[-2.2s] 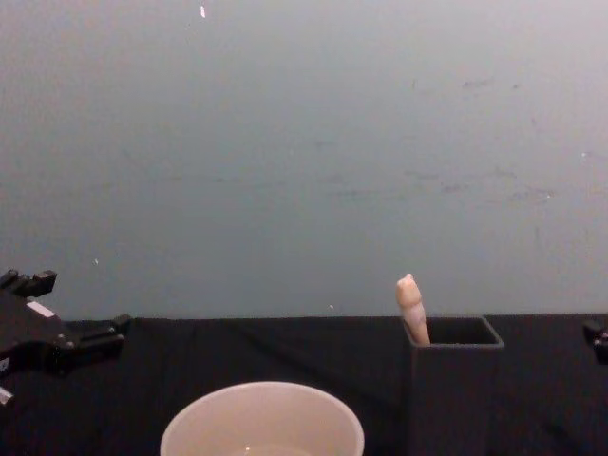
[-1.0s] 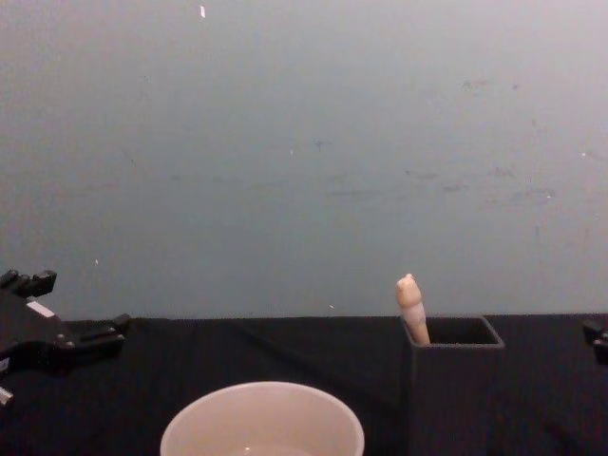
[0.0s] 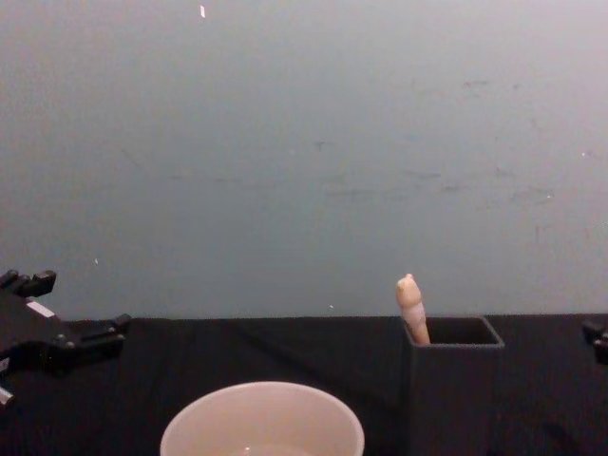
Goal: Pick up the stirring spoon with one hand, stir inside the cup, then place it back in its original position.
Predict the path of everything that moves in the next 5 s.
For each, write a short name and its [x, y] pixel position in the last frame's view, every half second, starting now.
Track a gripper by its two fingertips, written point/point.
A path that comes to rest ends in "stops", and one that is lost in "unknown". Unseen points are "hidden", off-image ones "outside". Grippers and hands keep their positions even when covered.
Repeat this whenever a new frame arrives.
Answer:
robot's right gripper: [594, 330]/outside [594, 330]/outside [582, 302]/outside [522, 276]/[583, 244] [445, 304]/[499, 269] [400, 314]/[455, 281] [380, 317]/[435, 285] [377, 321]/[431, 288] [381, 318]/[427, 290] [394, 309]/[416, 296] [400, 306]/[413, 299]

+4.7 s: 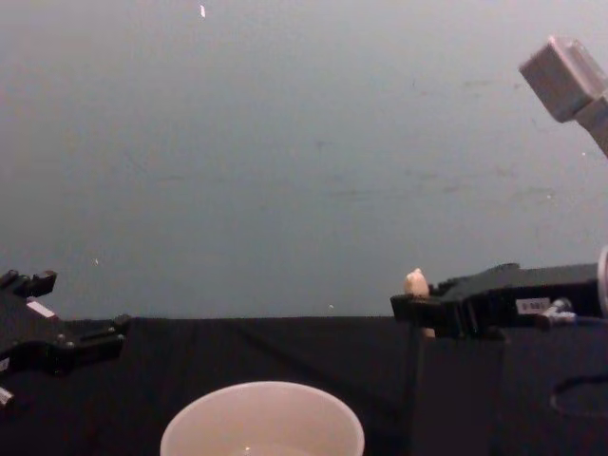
spoon with beige handle: [430, 359] [428, 357] [434, 288] [442, 185] [384, 197] [307, 261] [273, 347] [260, 364] [268, 368] [272, 376] [266, 393]
robot's right gripper: [400, 306]/[413, 299] [401, 304]/[414, 297] [414, 227]/[428, 222] [437, 103]/[452, 103] [376, 104]/[391, 103] [291, 176]/[307, 171] [252, 267]/[268, 260] [234, 298]/[250, 289] [246, 294]/[262, 286] [272, 305]/[287, 297] [262, 319]/[278, 310]

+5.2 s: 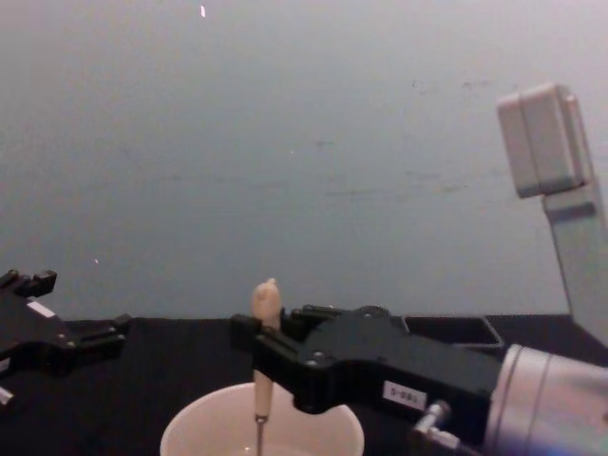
spoon with beige handle: [263, 399] [237, 383] [269, 364] [292, 370] [281, 389] [254, 387] [258, 365] [288, 366] [300, 389] [276, 403] [254, 387]
robot's right gripper: [242, 325]/[259, 316] [217, 312]/[234, 304] [250, 291]/[266, 284] [279, 294]/[295, 287] [263, 315]/[280, 306] [216, 315]/[234, 306] [230, 292]/[247, 284] [268, 293]/[284, 286] [288, 314]/[304, 306] [262, 337]/[279, 327] [223, 313]/[241, 304]

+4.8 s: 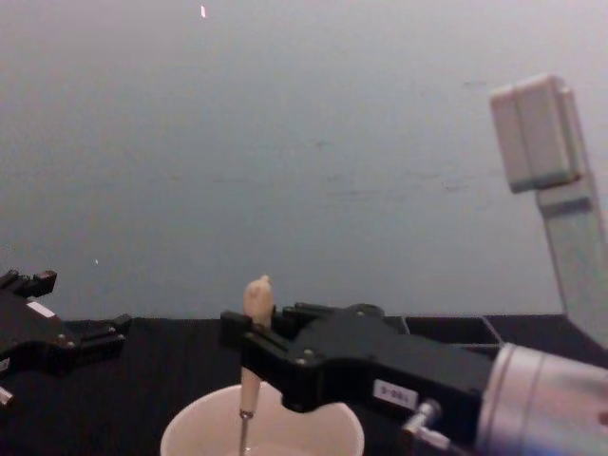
spoon with beige handle: [250, 396] [261, 374] [274, 357] [294, 281] [371, 194] [431, 191] [442, 240] [443, 298] [445, 356] [445, 356] [427, 360]
robot's right gripper: [232, 322]/[250, 312] [233, 299]/[251, 291] [262, 296]/[278, 288] [276, 214]/[293, 208] [360, 107]/[378, 104] [425, 113]/[442, 109] [431, 169]/[448, 164] [427, 254]/[444, 248] [426, 291]/[443, 285] [424, 289]/[444, 282] [405, 293]/[459, 273]

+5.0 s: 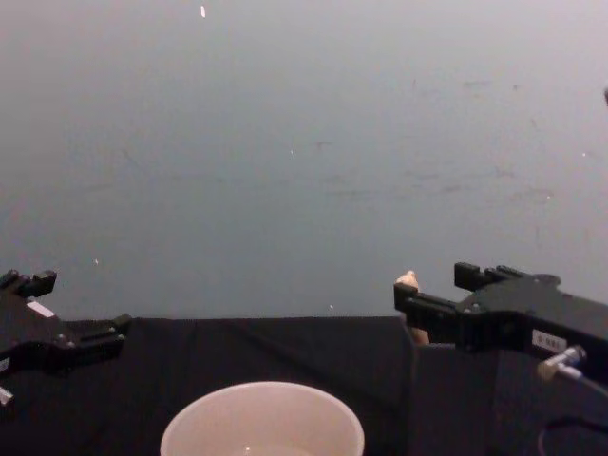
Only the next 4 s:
robot's right gripper: [405, 293]/[459, 273] [397, 281]/[469, 256] [481, 199]/[558, 187] [504, 320]/[579, 299] [504, 334]/[578, 313] stops

